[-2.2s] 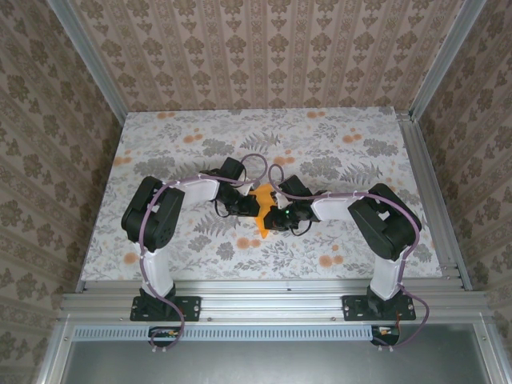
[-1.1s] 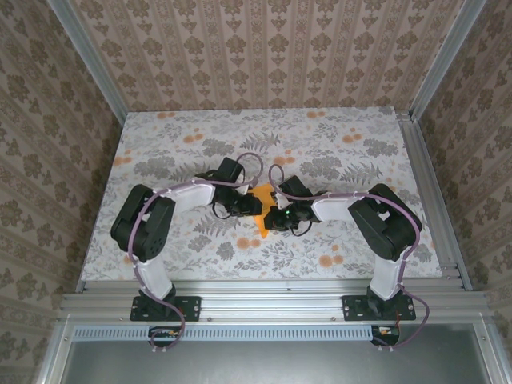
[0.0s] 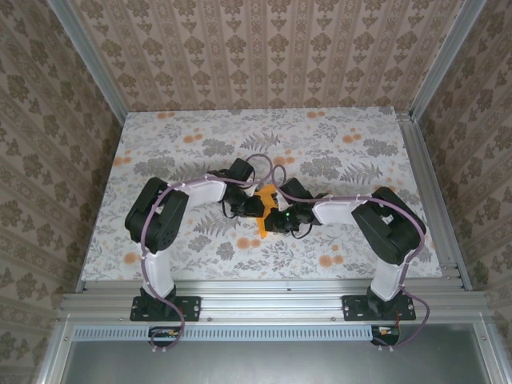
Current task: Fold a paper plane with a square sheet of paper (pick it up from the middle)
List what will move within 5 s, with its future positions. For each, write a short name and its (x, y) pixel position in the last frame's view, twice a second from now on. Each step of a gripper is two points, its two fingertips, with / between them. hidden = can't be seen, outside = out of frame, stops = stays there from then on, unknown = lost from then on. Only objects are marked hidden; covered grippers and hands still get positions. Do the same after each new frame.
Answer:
robot's left gripper: (257, 217)/(260, 217) (258, 216)/(262, 216) (258, 216)/(262, 216) (258, 216)/(262, 216) (258, 216)/(262, 216) (258, 216)/(262, 216) (258, 216)/(261, 216) (258, 215)/(262, 216) (260, 214)/(263, 214) (254, 206)/(261, 208) (258, 227)/(263, 229)
robot's right gripper: (265, 229)/(267, 229) (256, 230)/(258, 230) (261, 230)/(263, 231) (262, 228)/(264, 229) (259, 233)/(261, 234) (260, 238)/(262, 239) (271, 223)/(273, 224) (270, 214)/(271, 215) stops

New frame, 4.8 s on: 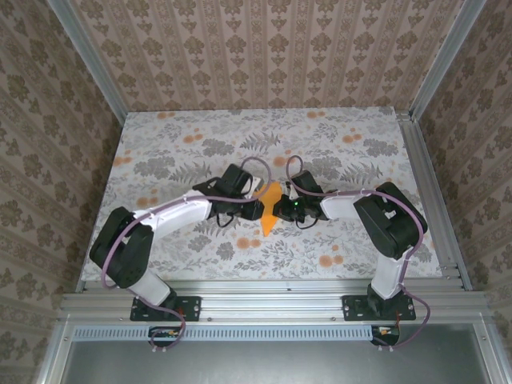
robot's left gripper: (254, 210)/(260, 211) (265, 227)/(269, 228) (269, 231)/(273, 232) (269, 232)/(272, 233) (267, 231)/(269, 232) (266, 232)/(268, 234) (265, 234)/(268, 236) (260, 214)/(264, 216) (261, 221)/(264, 222) (259, 223)/(261, 223) (257, 223)/(258, 223)
robot's right gripper: (274, 214)/(274, 214) (273, 215)/(274, 215) (273, 216)/(274, 216) (273, 214)/(275, 214) (276, 208)/(278, 209) (284, 201)/(285, 202) (289, 196)/(294, 199) (278, 208)/(285, 212) (276, 211)/(283, 215) (273, 209)/(280, 212) (268, 212)/(272, 214)

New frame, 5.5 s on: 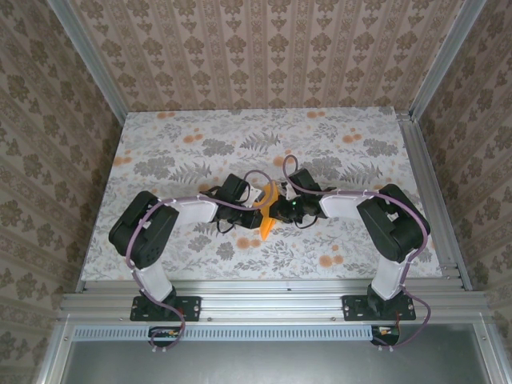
robot's right gripper: (268, 216)/(271, 217) (272, 218)/(273, 218) (270, 215)/(273, 215) (270, 211)/(273, 211) (277, 210)/(285, 212) (276, 211)/(283, 213) (275, 210)/(278, 211) (269, 209)/(270, 209) (265, 209)/(266, 209) (264, 210)/(265, 211) (264, 213)/(264, 213)

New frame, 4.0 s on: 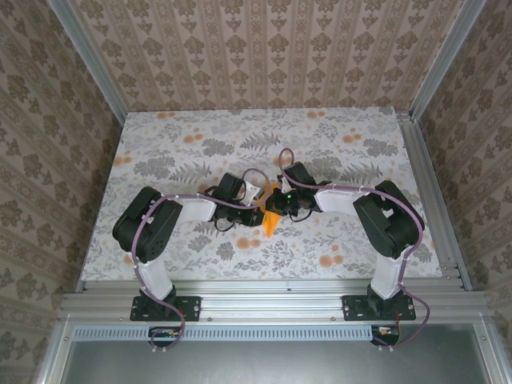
robot's left gripper: (263, 220)/(263, 220) (262, 220)/(263, 220) (261, 218)/(261, 218) (256, 214)/(258, 215) (256, 212)/(257, 212) (258, 211)/(259, 211) (259, 211)/(260, 211) (259, 211)/(260, 211) (259, 211)/(261, 211) (259, 207)/(260, 207) (260, 216)/(261, 216)

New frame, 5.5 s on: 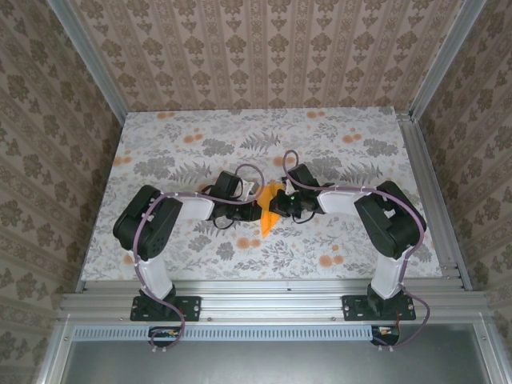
robot's right gripper: (269, 211)/(270, 211) (265, 209)/(266, 210) (265, 207)/(266, 208) (264, 208)/(264, 208) (263, 209)/(264, 209) (261, 207)/(264, 209) (260, 206)/(263, 208) (260, 206)/(263, 208) (260, 206)/(263, 208) (259, 205)/(264, 208) (264, 199)/(269, 203)

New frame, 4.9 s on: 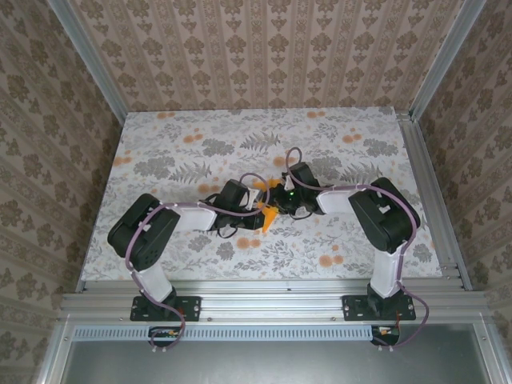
robot's left gripper: (263, 221)/(263, 221) (263, 220)/(263, 220) (263, 221)/(263, 221) (260, 219)/(261, 220) (257, 215)/(263, 215) (255, 212)/(262, 212) stops
robot's right gripper: (262, 201)/(267, 205) (268, 198)/(270, 200) (266, 201)/(267, 202) (264, 201)/(265, 202) (264, 201)/(265, 202) (264, 202)/(265, 202) (264, 201)/(265, 202) (265, 200)/(267, 201) (264, 196)/(265, 197) (260, 190)/(261, 191) (258, 194)/(260, 195)

